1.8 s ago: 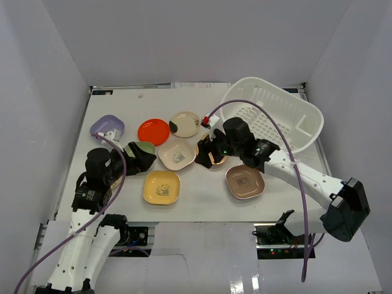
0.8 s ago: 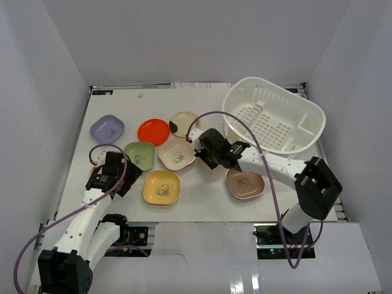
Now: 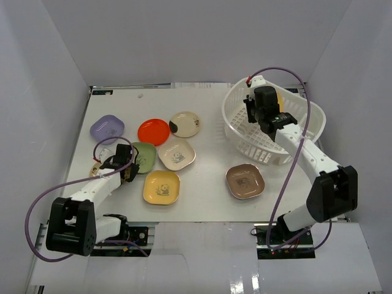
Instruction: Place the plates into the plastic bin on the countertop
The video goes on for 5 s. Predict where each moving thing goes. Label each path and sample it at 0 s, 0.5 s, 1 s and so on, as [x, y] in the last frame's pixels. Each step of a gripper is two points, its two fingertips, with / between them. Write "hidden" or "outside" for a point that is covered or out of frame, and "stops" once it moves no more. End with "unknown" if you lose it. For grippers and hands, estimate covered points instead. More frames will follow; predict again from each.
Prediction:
yellow square plate: [270, 103] [264, 131] [264, 135] [265, 136] [265, 136] [265, 136] [265, 136] hidden hidden hidden hidden
green square plate: [140, 157] [146, 151] [154, 136] [187, 134] [210, 137] [221, 119] [254, 121] [265, 131] [265, 135] stops
cream square plate: [176, 154] [196, 154] stops
robot's left gripper: [133, 174]/[135, 171] [130, 161]/[130, 161] [131, 146]/[131, 146] [175, 131]/[175, 131] [195, 140]/[195, 140] [182, 137]/[196, 133] [148, 171]/[162, 165] [140, 195]/[155, 187] [146, 193]/[152, 190] [143, 195]/[152, 191] [138, 190]/[148, 184]
robot's right gripper: [250, 112]/[250, 112] [248, 131]/[249, 130] [235, 122]/[250, 120] [228, 129]/[245, 123] [221, 132]/[232, 127] [229, 123]/[229, 123] [280, 119]/[280, 119] [278, 131]/[284, 135] [225, 153]/[238, 151] [229, 192]/[241, 188] [223, 192]/[236, 187]

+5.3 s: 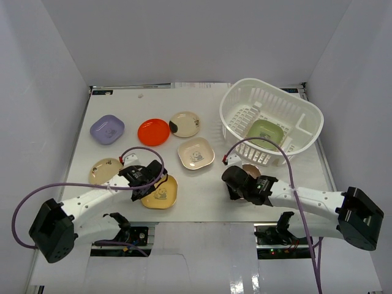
brown square plate: [244, 183] [220, 144] [279, 116] [266, 133] [266, 134] [266, 134] [266, 134] [266, 134] [266, 134] hidden hidden
yellow square plate: [159, 191] [158, 181] [163, 180] [174, 172] [193, 154] [209, 139] [239, 118] [267, 124] [266, 133] stops
robot's left gripper: [136, 194]/[146, 189] [141, 190]/[141, 190] [147, 185]/[147, 185] [157, 177]/[157, 177] [176, 155]/[176, 155] [184, 154]/[184, 154] [155, 155]/[174, 153] [141, 164]/[161, 161] [138, 163]/[158, 159] [128, 143]/[147, 133] [95, 139]/[107, 124]
robot's right gripper: [229, 190]/[230, 190] [214, 152]/[214, 152] [266, 116]/[266, 116] [249, 125]/[259, 126] [211, 150]/[226, 142] [217, 149]/[217, 149] [272, 112]/[272, 112] [280, 132]/[282, 133] [250, 121]/[263, 123] [190, 163]/[200, 155] [179, 169]/[187, 162]

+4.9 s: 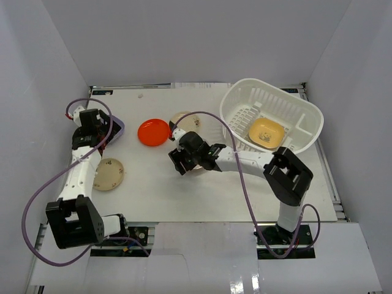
cream square plate: [196, 154] [198, 147] [213, 115] [273, 112] [267, 131] stops
purple square plate: [107, 129] [107, 129] [108, 129] [111, 123] [144, 103] [174, 122] [197, 136] [203, 133] [264, 121] [268, 130] [266, 132]
robot's left gripper: [101, 142]/[115, 128] [98, 151]/[107, 137] [100, 142]/[105, 133] [107, 135]/[107, 135] [135, 111]/[135, 111] [164, 133]/[164, 133] [184, 142]/[184, 142] [172, 138]/[186, 137] [153, 147]/[171, 149] [143, 155]/[162, 156] [126, 152]/[146, 149]
robot's right gripper: [177, 168]/[186, 159] [183, 166]/[183, 166] [193, 133]/[193, 133] [255, 115]/[255, 115] [251, 124]/[257, 125] [226, 118]/[244, 115] [207, 135]/[219, 130] [219, 129]/[219, 129] [288, 114]/[288, 114] [277, 127]/[288, 133] [171, 144]/[180, 142]

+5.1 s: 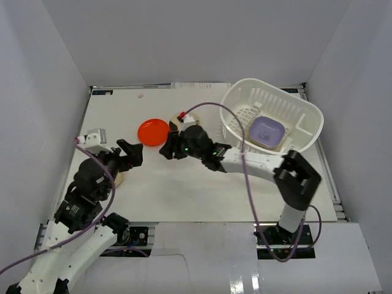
beige round patterned plate: [107, 174] [107, 174] [111, 177] [149, 136] [258, 111] [269, 131] [268, 136] stops
red round plate: [154, 132] [154, 132] [154, 132] hidden [154, 132] [154, 132] [154, 132] [153, 137] [167, 136] [192, 130] [271, 120]
robot's left gripper: [121, 147]/[142, 144] [112, 146]/[133, 142] [113, 152]/[133, 146] [127, 148]/[144, 139] [149, 153]/[161, 144] [142, 156]/[153, 143] [145, 146]/[152, 136] [142, 143]/[142, 143] [153, 151]/[153, 151] [157, 158]/[165, 152] [160, 148]/[170, 139]
robot's right gripper: [160, 151]/[169, 148] [121, 174]/[129, 173] [123, 173]/[123, 173] [158, 143]/[158, 143] [280, 109]/[280, 109] [281, 134]/[284, 137] [278, 121]/[290, 128] [213, 148]/[225, 146] [182, 150]/[196, 147] [196, 136]/[196, 136] [285, 121]/[285, 121]

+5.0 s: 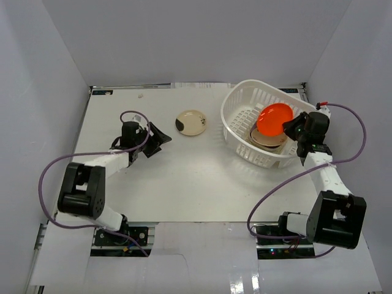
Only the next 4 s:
red round plate: [275, 119] [269, 134] stops
beige round plate with dark patch: [191, 123] [191, 123] [193, 123] [188, 134] [193, 148] [255, 116] [274, 131] [269, 133] [269, 133]
robot's left gripper: [161, 148]/[171, 139] [170, 137]/[180, 128] [180, 127]/[180, 127] [173, 137]/[173, 137] [176, 150]/[176, 150] [164, 152]/[177, 155] [159, 164]/[173, 167] [155, 162]/[170, 165] [154, 144]/[168, 149]
robot's right gripper: [284, 124]/[285, 124] [279, 128]/[289, 135] [252, 128]/[263, 131] [205, 144]/[219, 141] [208, 144]/[209, 144] [268, 117]/[268, 117] [286, 131]/[290, 134] [277, 119]/[293, 128] [266, 128]/[281, 127]

